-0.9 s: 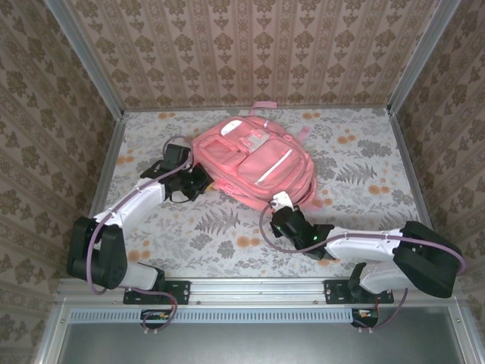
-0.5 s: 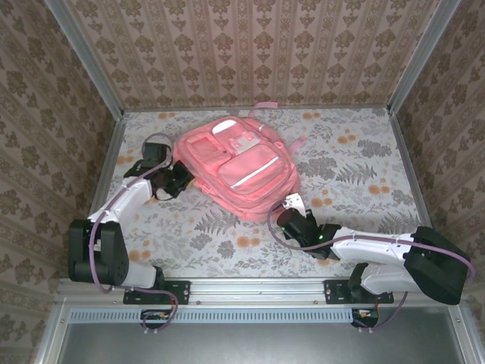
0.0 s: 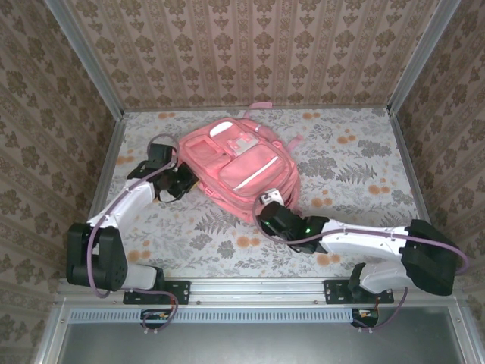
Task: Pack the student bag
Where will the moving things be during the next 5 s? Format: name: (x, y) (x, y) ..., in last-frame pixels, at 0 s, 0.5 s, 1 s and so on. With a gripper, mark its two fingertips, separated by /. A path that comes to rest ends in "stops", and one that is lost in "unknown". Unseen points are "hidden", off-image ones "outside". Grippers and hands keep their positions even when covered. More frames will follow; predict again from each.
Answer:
pink backpack: (241, 168) (242, 167) (242, 165) (241, 165) (241, 164) (239, 164) (232, 165) (229, 167) (230, 167) (230, 167) (224, 170)
robot's left gripper: (197, 182)/(197, 182) (198, 183)/(198, 183) (198, 183)/(198, 183) (198, 184)/(198, 184) (198, 184)/(198, 184) (192, 185)/(192, 185) (185, 186)/(185, 186) (179, 187)/(189, 174) (218, 219)/(229, 205) (233, 210)/(233, 210) (204, 212)/(204, 212)
robot's right gripper: (261, 215)/(269, 212) (244, 222)/(256, 218) (244, 217)/(256, 215) (252, 214)/(255, 214) (253, 214)/(256, 214) (255, 211)/(256, 211) (267, 216)/(268, 216) (268, 217)/(269, 217) (266, 216)/(266, 216) (266, 216)/(267, 216) (271, 211)/(272, 211)

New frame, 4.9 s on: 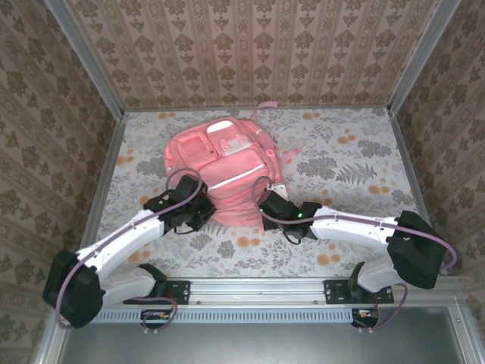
robot's left gripper: (212, 211)/(212, 211) (177, 210)/(177, 210) (157, 195)/(165, 186) (190, 221)/(200, 209) (207, 220)/(208, 218) (198, 216)/(198, 216) (202, 214)/(202, 214) (234, 206)/(236, 205) (201, 183)/(224, 169) (130, 184)/(158, 175) (138, 179)/(164, 174)
robot's right gripper: (272, 212)/(272, 212) (269, 209)/(269, 209) (239, 221)/(239, 220) (235, 221)/(235, 220) (235, 221)/(235, 221) (252, 208)/(252, 207) (270, 188)/(271, 188) (282, 173)/(286, 173) (293, 162)/(316, 161) (332, 174)/(361, 175) (336, 170)/(363, 173)

